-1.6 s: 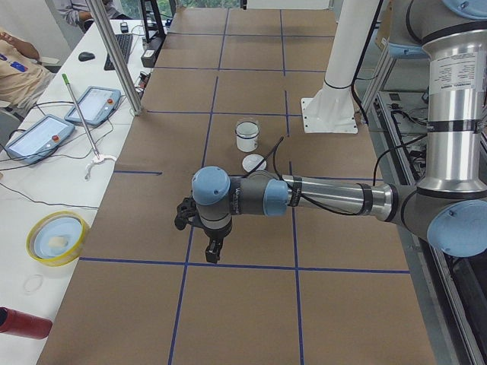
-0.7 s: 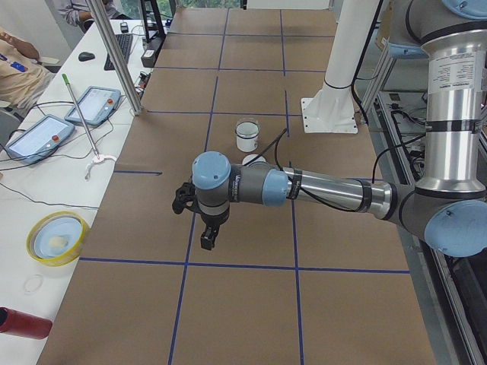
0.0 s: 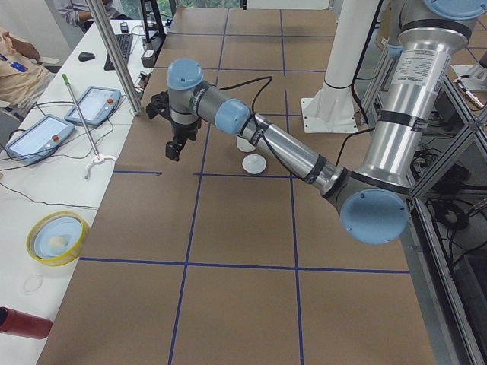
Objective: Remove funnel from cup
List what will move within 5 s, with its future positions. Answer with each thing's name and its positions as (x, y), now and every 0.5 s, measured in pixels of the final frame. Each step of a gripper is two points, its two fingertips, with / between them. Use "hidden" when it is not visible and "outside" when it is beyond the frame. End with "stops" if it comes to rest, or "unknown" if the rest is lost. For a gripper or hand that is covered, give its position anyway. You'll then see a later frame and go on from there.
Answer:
clear glass funnel: hidden hidden hidden (247, 127) (247, 127) (247, 125) (246, 115) (233, 110) (216, 106) (198, 123) (180, 139)
robot's left gripper: (176, 160)/(191, 141) (191, 133)/(203, 116) (226, 127)/(231, 110) (243, 123)/(244, 109) (249, 125)/(249, 114) (251, 122)/(251, 119) (250, 110)/(250, 110) (229, 98)/(229, 97) (191, 104)/(190, 104) (169, 128)/(168, 128) (170, 136)/(169, 135)

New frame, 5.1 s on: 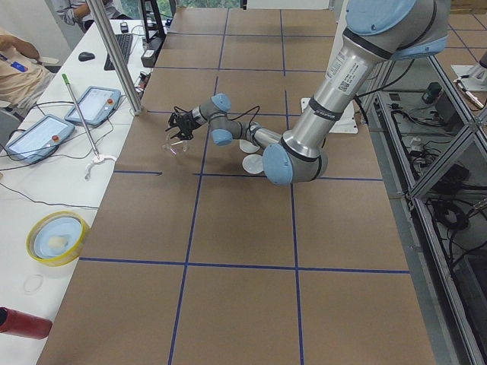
robot's left gripper: (172, 138)/(168, 133) (177, 131)/(170, 116) (199, 121)/(197, 102) (214, 134)/(219, 117) (233, 155)/(239, 140) (244, 161)/(251, 147) (250, 163)/(256, 150) (251, 163)/(255, 154) stops

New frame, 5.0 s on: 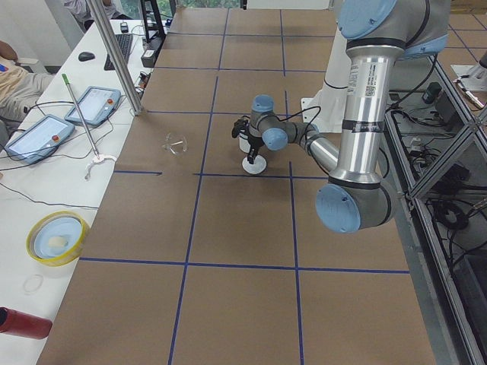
white round lid: (254, 163) (254, 163) (249, 155) (246, 140) (246, 119) (249, 122) (249, 125) stops
robot's left gripper: (252, 164)/(256, 156) (253, 163)/(256, 157) (253, 157)/(256, 152) (242, 138)/(244, 132) (245, 116)/(246, 111) (250, 120)/(251, 115) (249, 125)/(250, 120) (248, 126)/(249, 121) (248, 124)/(249, 119) (249, 125)/(250, 120) (251, 127)/(252, 122)

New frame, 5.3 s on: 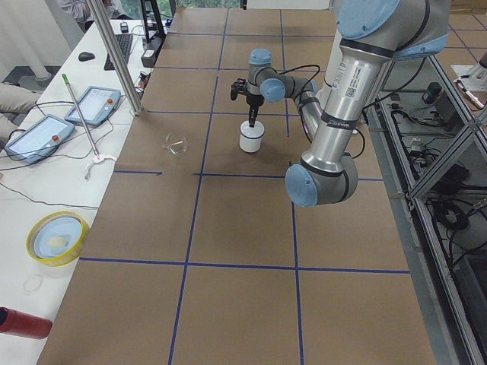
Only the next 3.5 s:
robot's left gripper: (252, 127)/(253, 122) (252, 127)/(253, 122) (249, 129)/(253, 116) (224, 146)/(236, 133) (211, 223)/(225, 203) (219, 271)/(233, 246) stops

